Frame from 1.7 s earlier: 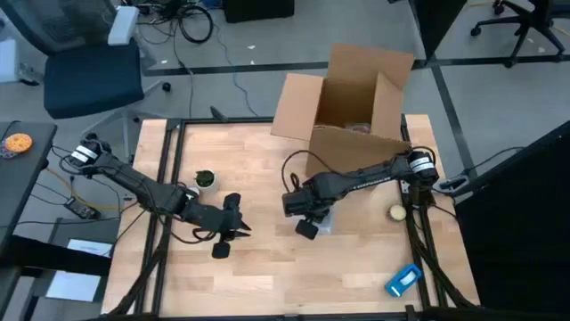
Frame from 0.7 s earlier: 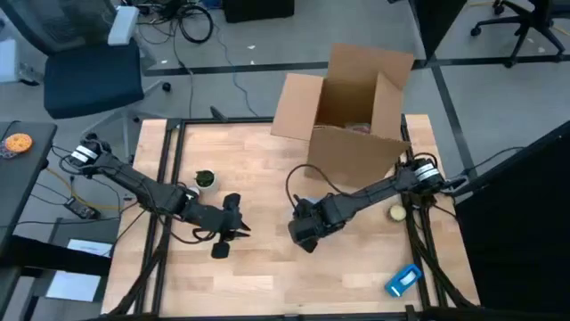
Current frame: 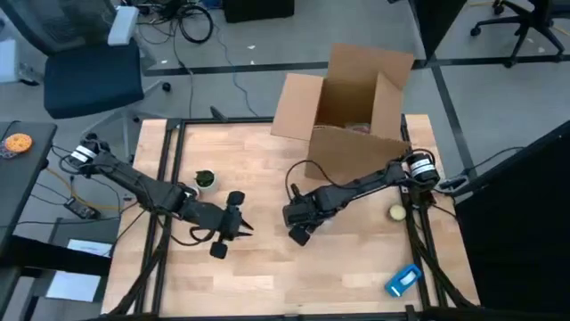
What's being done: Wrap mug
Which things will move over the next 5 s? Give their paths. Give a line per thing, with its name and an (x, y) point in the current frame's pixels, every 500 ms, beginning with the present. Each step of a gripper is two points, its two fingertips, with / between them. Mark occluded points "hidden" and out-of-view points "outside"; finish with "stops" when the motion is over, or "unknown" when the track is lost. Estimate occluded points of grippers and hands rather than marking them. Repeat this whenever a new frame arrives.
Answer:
bubble-wrapped mug: (313, 209) (298, 181) (302, 123) (326, 68) (330, 106) (328, 130) hidden hidden hidden hidden hidden
cardboard box: (348, 117) (348, 117) (348, 117) (348, 117) (349, 117) (345, 127) (341, 134) stops
left gripper: (254, 230)/(253, 235) (253, 225)/(251, 230) (253, 221)/(251, 227) (254, 220)/(252, 226) (253, 221)/(250, 226) (254, 217)/(253, 222) (256, 213)/(255, 219) (256, 212)/(255, 217) (260, 213)/(259, 218) stops
right gripper: (312, 212)/(308, 206) (296, 195)/(296, 189) (299, 141)/(303, 135) (323, 79)/(329, 74) (326, 109)/(332, 105) (323, 129)/(329, 125) (322, 141)/(328, 136) (322, 156)/(326, 150) (324, 165)/(325, 158) (326, 170)/(326, 161) (325, 169)/(325, 156)

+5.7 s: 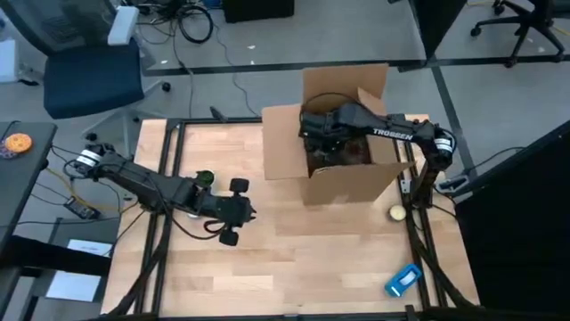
left gripper: (256, 212)/(256, 218) (249, 209)/(248, 214) (241, 221)/(240, 227) (235, 235)/(234, 241) (229, 248)/(228, 255) (229, 248)/(227, 256) (228, 245)/(226, 251) (252, 246)/(251, 252) (283, 239)/(282, 246) (312, 200)/(314, 207) (322, 165)/(324, 171)
right gripper: (320, 160)/(321, 145) (312, 149)/(314, 134) (310, 160)/(312, 147) (318, 170)/(321, 158) (325, 180)/(330, 169) (335, 159)/(338, 151) (367, 115)/(370, 109) (370, 125)/(373, 120) (363, 147)/(366, 141) (347, 153)/(349, 148) (342, 152)/(343, 148)

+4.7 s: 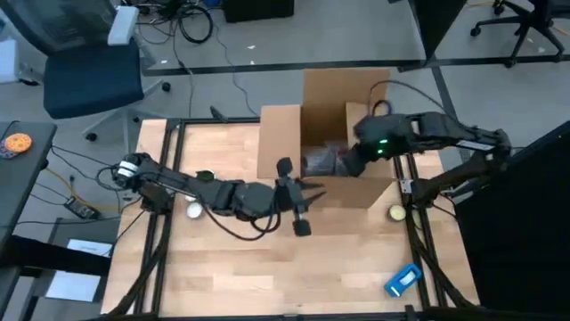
bubble-wrapped mug: (319, 161) (324, 150) (330, 147) hidden hidden hidden hidden (341, 142) (341, 144) hidden hidden
cardboard box: (333, 139) (340, 135) (349, 133) (352, 131) (356, 125) (357, 126) (357, 126) (356, 126) (355, 125) (357, 124) (360, 122)
left gripper: (324, 185)/(326, 192) (321, 152)/(323, 158) (315, 149)/(319, 155) (316, 136)/(319, 141) (314, 135)/(318, 140) (313, 140)/(316, 145) (314, 153)/(317, 158) (319, 156)/(320, 162) (330, 162)/(331, 168) (334, 149)/(336, 154) (338, 136)/(341, 140)
right gripper: (341, 156)/(343, 151) (343, 150)/(344, 146) (343, 152)/(344, 147) (342, 182)/(343, 178) (355, 141)/(356, 137) (393, 111)/(396, 107) (418, 120)/(420, 115) (409, 140)/(411, 136) (391, 146)/(393, 142) (385, 143)/(387, 139) (380, 139)/(382, 135)

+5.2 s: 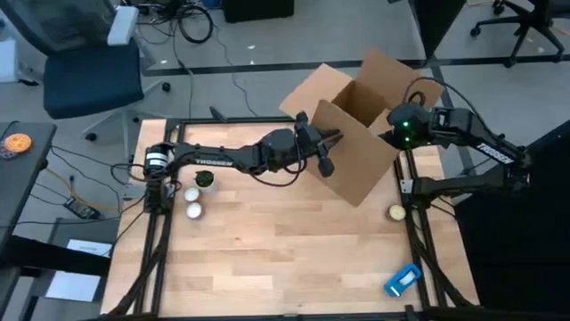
left gripper: (340, 130)/(343, 135) (338, 129)/(339, 134) (333, 134)/(335, 139) (299, 118)/(301, 122) (301, 117)/(303, 122) (303, 117)/(306, 122) (298, 120)/(301, 124) (291, 108)/(294, 112) (305, 112)/(308, 115) (310, 120)/(313, 124) (312, 125)/(314, 130)
right gripper: (378, 137)/(379, 134) (403, 112)/(405, 109) (380, 144)/(382, 141) (380, 145)/(382, 142) (379, 147)/(380, 143) (377, 148)/(379, 144) (375, 149)/(377, 145) (375, 149)/(377, 145) (374, 149)/(375, 145) (367, 146)/(369, 142) (373, 126)/(375, 122)

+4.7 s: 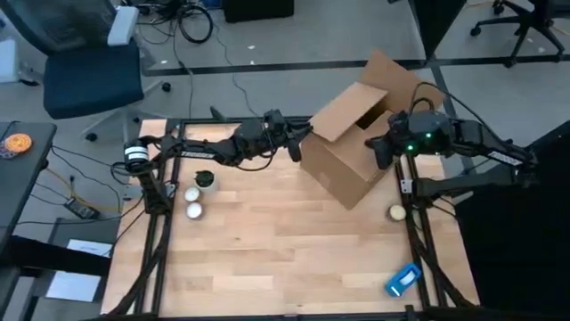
cardboard box: (366, 129) (368, 130) (369, 131) (369, 131) (369, 131) (369, 131) (369, 131) (368, 131) (366, 133) (364, 136) (361, 141)
left gripper: (311, 123)/(313, 128) (312, 127)/(314, 131) stops
right gripper: (364, 144)/(366, 141) (378, 113)/(382, 109) (406, 89)/(410, 85) (433, 80)/(436, 76) (446, 91)/(448, 86) (443, 107)/(444, 102) (437, 110)/(439, 105) (437, 107)/(439, 102) (432, 105)/(434, 99) (425, 108)/(427, 103) (414, 129)/(415, 125)

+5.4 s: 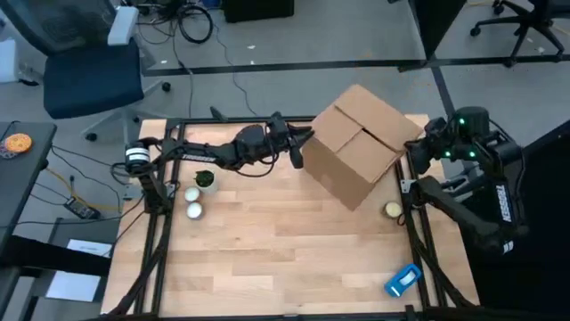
cardboard box: (359, 145) (363, 141) (368, 137) (369, 134) (369, 134) (369, 134) (369, 134) (356, 125) stops
left gripper: (313, 127)/(315, 131) (313, 127)/(316, 131) (313, 127)/(316, 132) (311, 128)/(313, 133) (297, 124)/(299, 129) (284, 138)/(285, 144) (279, 142)/(280, 149) (279, 141)/(280, 148) (277, 145)/(280, 152) (276, 149)/(278, 155) (278, 169)/(278, 175)
right gripper: (404, 146)/(405, 143) (406, 153)/(407, 150) (408, 160)/(408, 156) (414, 169)/(415, 165) (418, 179)/(419, 175) (414, 185)/(414, 180) (397, 202)/(395, 198) (379, 192)/(377, 188) (359, 209)/(356, 205) (345, 208)/(342, 204) (361, 188)/(360, 185)

